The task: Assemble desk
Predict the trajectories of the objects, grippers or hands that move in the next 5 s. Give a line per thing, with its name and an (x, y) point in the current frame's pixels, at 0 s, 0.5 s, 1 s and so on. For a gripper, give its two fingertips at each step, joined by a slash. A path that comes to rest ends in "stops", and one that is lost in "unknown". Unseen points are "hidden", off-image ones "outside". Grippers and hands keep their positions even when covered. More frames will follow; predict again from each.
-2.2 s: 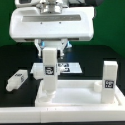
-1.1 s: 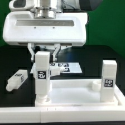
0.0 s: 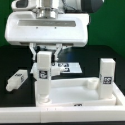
white desk leg with tags: (44, 77) (46, 79) (46, 82) (49, 82) (49, 82) (48, 82) (47, 82) (48, 82) (51, 83) (51, 83) (49, 83)
gripper: (39, 62)/(51, 62) (41, 63)/(53, 64) (40, 67)/(52, 68) (35, 68)/(59, 68) (40, 69)/(66, 67) (40, 68)/(64, 66) (45, 68)/(55, 68) (52, 68)/(53, 71) (47, 69)/(57, 72) (41, 70)/(62, 70) (40, 70)/(59, 69)

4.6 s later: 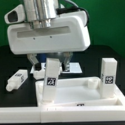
white desk leg with tags: (51, 83) (49, 83) (46, 83) (48, 83) (48, 84) (48, 84) (48, 84) stops
gripper: (39, 70)/(63, 69) (40, 70)/(59, 69) (44, 69)/(52, 70) (52, 69)/(54, 72) (43, 69)/(59, 72) (38, 70)/(63, 69) (42, 69)/(57, 69) (42, 69)/(51, 70) (47, 69)/(49, 72) (43, 69)/(58, 72) (40, 70)/(63, 70)

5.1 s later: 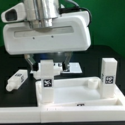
gripper: (37, 70)/(63, 69) (41, 70)/(57, 70) (46, 69)/(50, 71) (46, 69)/(47, 72) (40, 72)/(60, 73) (34, 72)/(61, 70) (41, 71)/(52, 71) (42, 70)/(47, 72) (45, 69)/(46, 72) (53, 70)/(47, 73) (49, 68)/(50, 74)

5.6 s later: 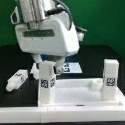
gripper: (41, 69)/(58, 73) (44, 72)/(55, 74) (48, 72)/(50, 75) (52, 73)/(46, 76) (59, 62)/(50, 67) (65, 55)/(57, 60) (76, 59)/(75, 65) (77, 60)/(76, 66) (74, 73)/(75, 79) (74, 81)/(74, 89) (74, 84)/(74, 87)

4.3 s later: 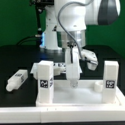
white desk leg with tags: (46, 85) (45, 84) (44, 84) (57, 81) (74, 78) (90, 73) (104, 63) (105, 57) (98, 57) (97, 58) (97, 61)
white desk leg with tags: (110, 84) (109, 84) (109, 84) (105, 74) (101, 63) (95, 52) (83, 47) (64, 44) (45, 51) (43, 55) (44, 59)
white rectangular desk top: (77, 95) (76, 94) (76, 94) (75, 90) (74, 85) (74, 80) (77, 76) (72, 73) (63, 79) (67, 81) (71, 85)
gripper: (74, 79)/(74, 86) (74, 82)/(74, 90) (74, 85)/(74, 86) (67, 77)/(67, 78) (56, 77)/(57, 78) (53, 77)/(55, 77) (51, 75)/(53, 74) (49, 76)/(51, 76) (54, 86)/(55, 85) (67, 89)/(67, 88) (68, 92)/(68, 91)

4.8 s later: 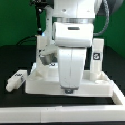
white desk leg with tags: (97, 59) (99, 64) (100, 68) (100, 69) (101, 69) (101, 71) stops
white desk leg with tags: (43, 56) (45, 63) (47, 69) (48, 69) (48, 70) (48, 71) stops
white rectangular desk top: (69, 82) (73, 88) (77, 93) (77, 93) (78, 94) stops
gripper: (68, 91)/(68, 90) (76, 100)/(76, 99) (78, 102)/(78, 101) (76, 103)/(75, 102) (80, 105)/(80, 104) (79, 105)/(79, 103) (76, 86)/(78, 77) (59, 75)/(71, 68) (42, 60)/(63, 55) (22, 41)/(49, 38) (22, 40)/(50, 39)

